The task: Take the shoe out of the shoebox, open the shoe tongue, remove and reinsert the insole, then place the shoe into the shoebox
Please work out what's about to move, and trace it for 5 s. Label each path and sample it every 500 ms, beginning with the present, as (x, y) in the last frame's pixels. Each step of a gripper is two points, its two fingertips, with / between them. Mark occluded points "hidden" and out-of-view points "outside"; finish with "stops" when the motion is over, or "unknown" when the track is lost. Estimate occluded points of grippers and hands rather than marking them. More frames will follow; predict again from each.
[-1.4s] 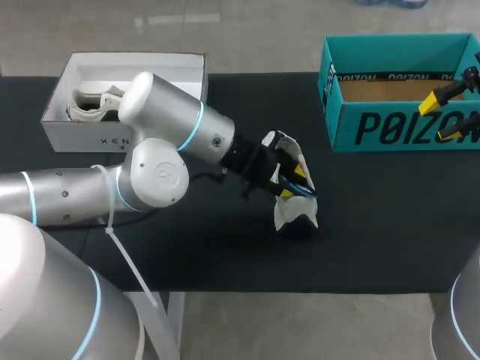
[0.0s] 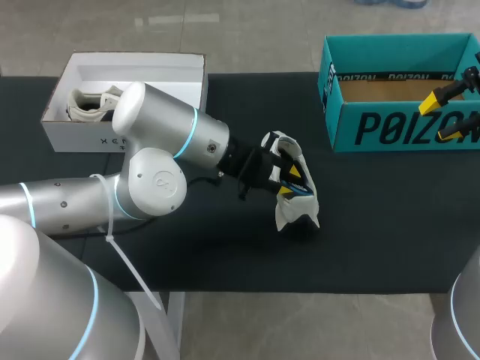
left gripper: (287, 194)/(300, 178) (282, 189)/(302, 170) (277, 184)/(303, 162) (282, 173)/(296, 162) (287, 172)/(293, 171) (290, 182)/(295, 181) (293, 192)/(298, 191) (296, 193)/(306, 189) (300, 191)/(316, 185) (308, 179)/(313, 178) (298, 174)/(302, 173)

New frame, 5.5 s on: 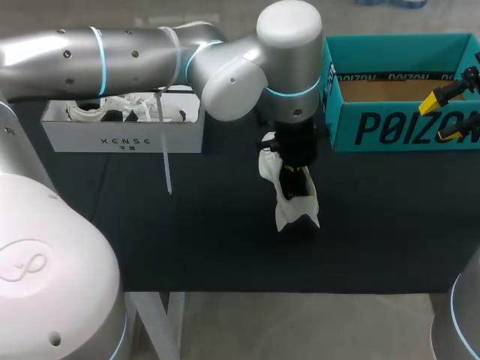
left gripper: (292, 171)/(296, 170) (281, 173)/(302, 171) (269, 175)/(307, 171) (267, 171)/(310, 165) (271, 154)/(308, 148) (272, 145)/(290, 143) (279, 157)/(283, 156) (280, 155)/(284, 155) (266, 153)/(272, 151) (253, 150)/(260, 148) (267, 163)/(270, 151)

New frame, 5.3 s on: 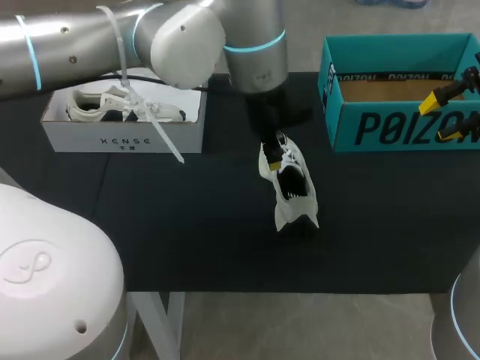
white sneaker with black trim: (289, 184) (289, 184) (289, 184) (289, 184) (289, 184) (289, 181) (278, 151) (271, 111) (273, 99) (276, 88) (257, 74)
left gripper: (275, 170)/(275, 153) (289, 206)/(285, 182) (304, 221)/(298, 196) (308, 228)/(301, 201) (304, 233)/(299, 205) (301, 229)/(299, 216) (289, 200)/(288, 188) (277, 161)/(277, 150) (256, 141)/(259, 132) (234, 121)/(242, 114) (199, 90)/(210, 86)

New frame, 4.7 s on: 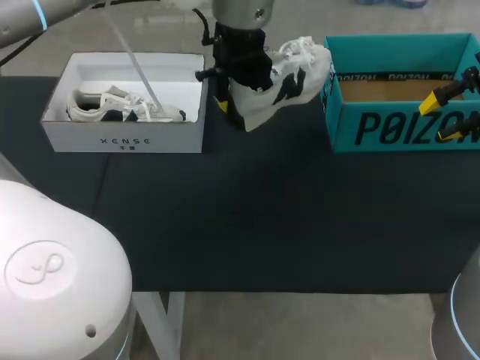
white sneaker with black trim: (277, 83) (243, 67) (216, 54) (209, 48) (189, 45) (167, 44) (145, 42) (135, 48) (133, 59) (133, 69) (135, 78)
left gripper: (225, 112)/(235, 107) (182, 75)/(193, 72) (147, 43)/(159, 42) (141, 37)/(154, 36) (124, 32)/(137, 31) (104, 32)/(116, 31) (84, 32)/(96, 31) (75, 39)/(87, 39) (74, 52)/(86, 51) (74, 64)/(86, 63) (76, 74)/(89, 73)

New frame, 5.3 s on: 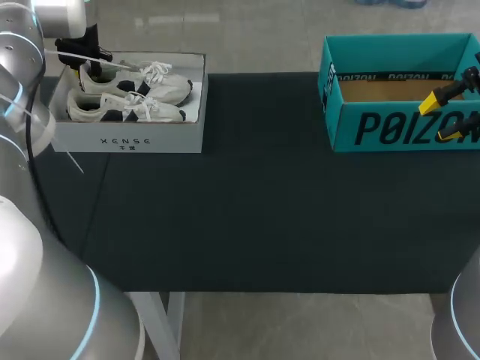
left gripper: (77, 79)/(91, 79) (63, 61)/(98, 69) (64, 51)/(102, 58) (54, 43)/(94, 44) (56, 40)/(90, 30) (63, 38)/(83, 19) (68, 41)/(64, 17) (71, 49)/(47, 30) (73, 63)/(40, 46) (74, 77)/(35, 63) (78, 83)/(36, 70)

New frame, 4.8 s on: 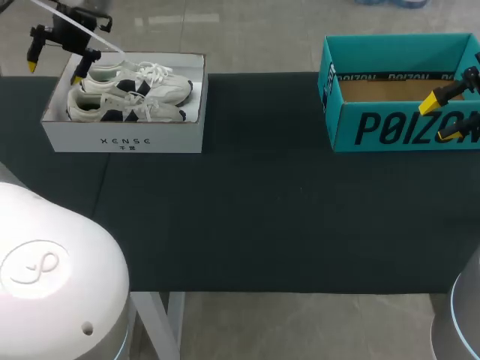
white sneaker with black trim: (125, 109) (125, 109) (125, 109) (125, 109) (125, 109) (125, 109) (125, 109) (125, 109) (126, 109) (127, 103) (129, 93)
left gripper: (74, 85)/(32, 73) (83, 80)/(41, 67) (86, 87)/(45, 77) (93, 97)/(54, 90) (91, 98)/(56, 93) (88, 103)/(61, 97) (84, 106)/(61, 102) (81, 108)/(59, 106) (77, 112)/(65, 112) (79, 109)/(67, 110) (81, 85)/(69, 84)

